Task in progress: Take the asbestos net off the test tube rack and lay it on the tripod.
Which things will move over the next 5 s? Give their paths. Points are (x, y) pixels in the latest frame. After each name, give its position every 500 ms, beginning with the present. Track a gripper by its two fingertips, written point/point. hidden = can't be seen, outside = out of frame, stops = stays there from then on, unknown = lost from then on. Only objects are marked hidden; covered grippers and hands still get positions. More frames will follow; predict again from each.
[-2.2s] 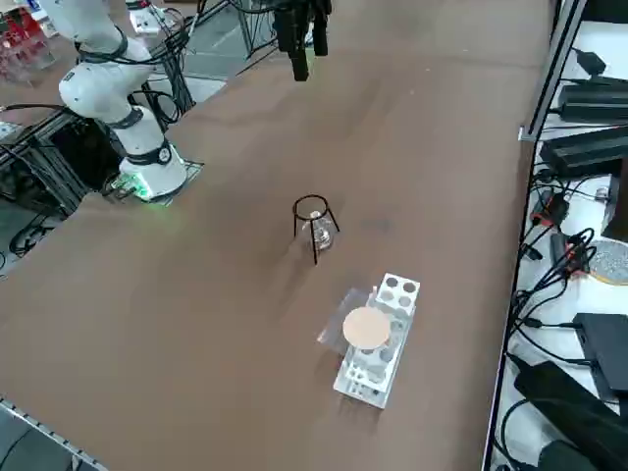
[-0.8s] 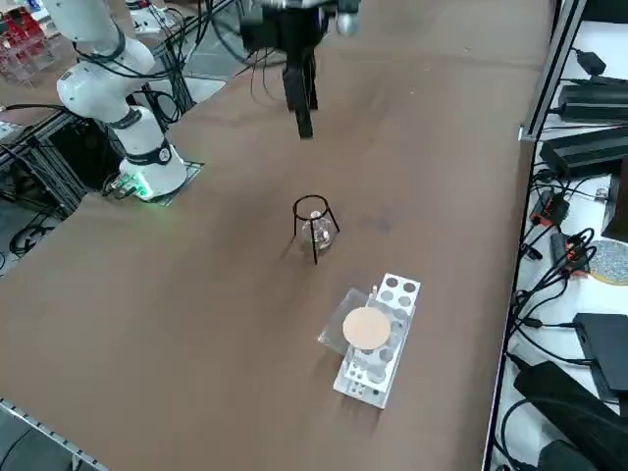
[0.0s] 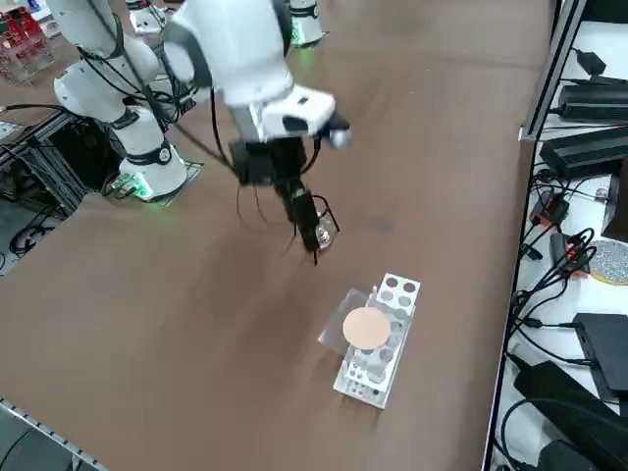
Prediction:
square wire gauze with round beige centre (asbestos net): (366, 328) (366, 328) (366, 328) (366, 328) (366, 328) (366, 328) (367, 328) (370, 328) (372, 328) (359, 301) (347, 264)
gripper: (312, 248)/(295, 221) (315, 291)/(291, 271) (327, 309)/(299, 298) (336, 330)/(307, 319) (346, 331)/(318, 323) (348, 333)/(324, 326) (352, 328)/(334, 324) (346, 328)/(342, 327) (347, 322)/(346, 321) (339, 294)/(339, 294) (327, 256)/(326, 256)

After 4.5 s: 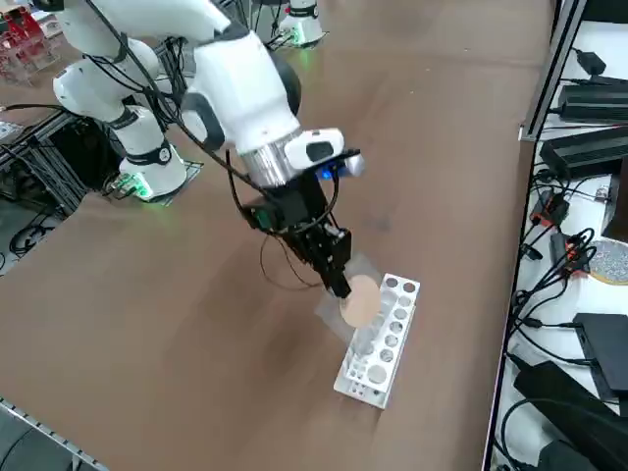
square wire gauze with round beige centre (asbestos net): (359, 301) (347, 264) (335, 226) (328, 204) (328, 199) (326, 196) (320, 198) (315, 200) (313, 201) stops
gripper: (339, 294)/(339, 294) (327, 256)/(326, 256) (321, 202)/(320, 202) (325, 168)/(325, 168) (325, 169)/(325, 169) (323, 175)/(323, 176) (318, 173)/(318, 173) (317, 183)/(317, 184) (316, 185)/(316, 186) stops

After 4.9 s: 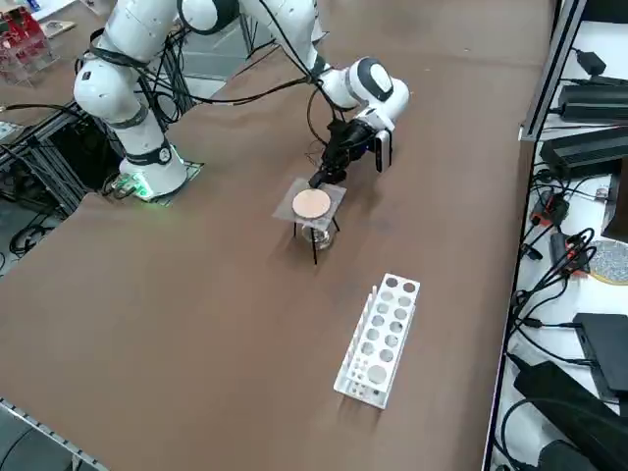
gripper: (313, 188)/(313, 188) (312, 188)/(313, 188) (311, 190)/(311, 190) (311, 191)/(311, 192) (310, 188)/(311, 195) (313, 174)/(316, 197) (319, 149)/(324, 169) (336, 105)/(347, 120) (337, 78)/(353, 82) (324, 86)/(342, 73) (320, 81)/(340, 61)

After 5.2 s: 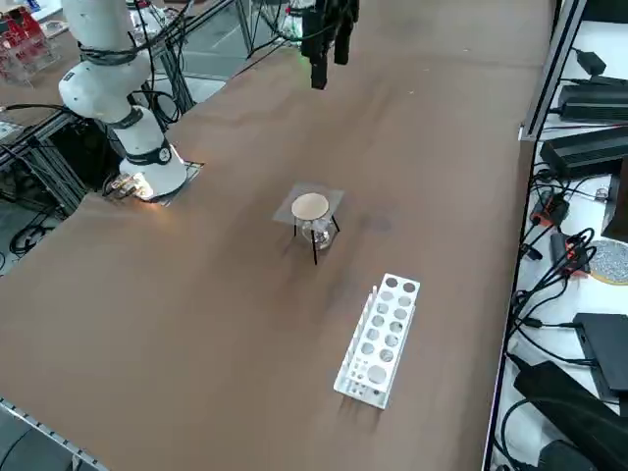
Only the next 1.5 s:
gripper: (319, 87)/(341, 64) (298, 85)/(320, 61) (283, 77)/(305, 54) (276, 73)/(297, 52)

